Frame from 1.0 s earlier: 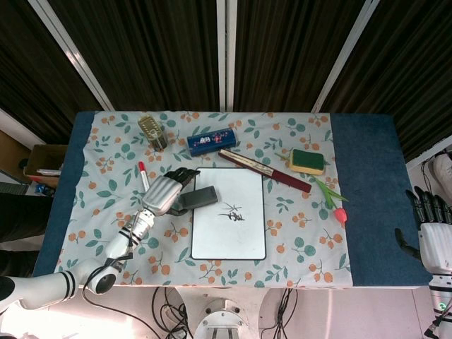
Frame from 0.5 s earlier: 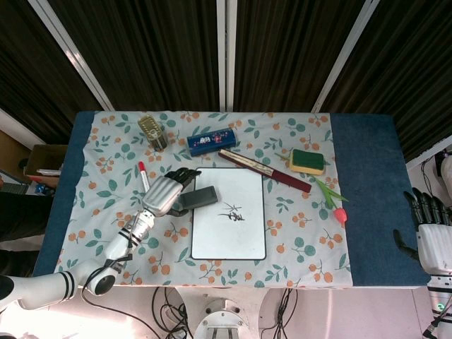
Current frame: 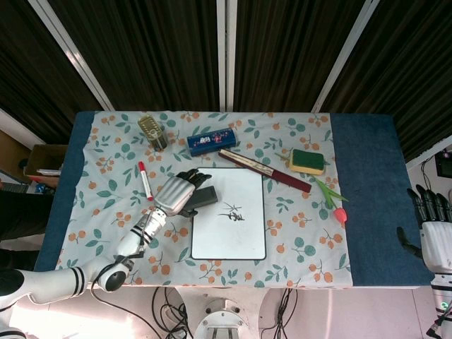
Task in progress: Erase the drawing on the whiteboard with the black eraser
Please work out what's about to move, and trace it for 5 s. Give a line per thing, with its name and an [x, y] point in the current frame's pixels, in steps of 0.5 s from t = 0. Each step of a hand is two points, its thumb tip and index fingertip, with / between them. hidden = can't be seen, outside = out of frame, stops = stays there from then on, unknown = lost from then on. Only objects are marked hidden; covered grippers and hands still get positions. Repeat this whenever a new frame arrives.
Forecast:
black eraser: [198, 198] [198, 198] [198, 198] [198, 199] [197, 201] [201, 205] [210, 213] [226, 232] [232, 226] [223, 204] [218, 195]
left robot hand: [198, 213]/[211, 176] [205, 212]/[214, 179] [206, 205]/[210, 182] [206, 206]/[209, 185] [205, 208]/[209, 186] [208, 212]/[213, 191] [215, 222]/[222, 201] [231, 242]/[240, 222] [237, 235]/[247, 216] [230, 213]/[236, 194] [226, 203]/[231, 184]
right robot hand: [399, 227]/[408, 189] [406, 226]/[414, 189] [412, 227]/[420, 190] [412, 226]/[420, 189] [412, 227]/[420, 189] [410, 226]/[418, 190] [409, 226]/[417, 189] [416, 227]/[426, 190] [422, 227]/[432, 191] stops

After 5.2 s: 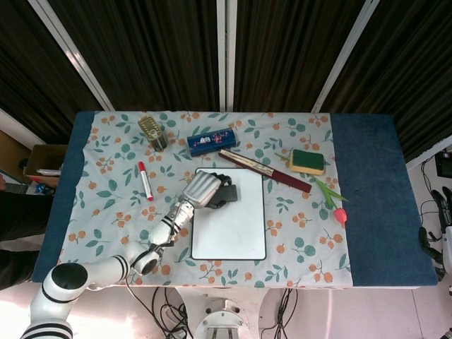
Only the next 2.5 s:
black eraser: [218, 194] [237, 221] [221, 225] [169, 202] [158, 204] [160, 204]
left robot hand: [225, 202]/[230, 184] [243, 229]/[251, 211] [227, 234]/[234, 216] [176, 209]/[179, 190] [164, 212]/[168, 191] [160, 216]/[168, 182]
right robot hand: [422, 227]/[433, 190] [424, 227]/[435, 190] [420, 227]/[430, 190] [415, 227]/[426, 191] stops

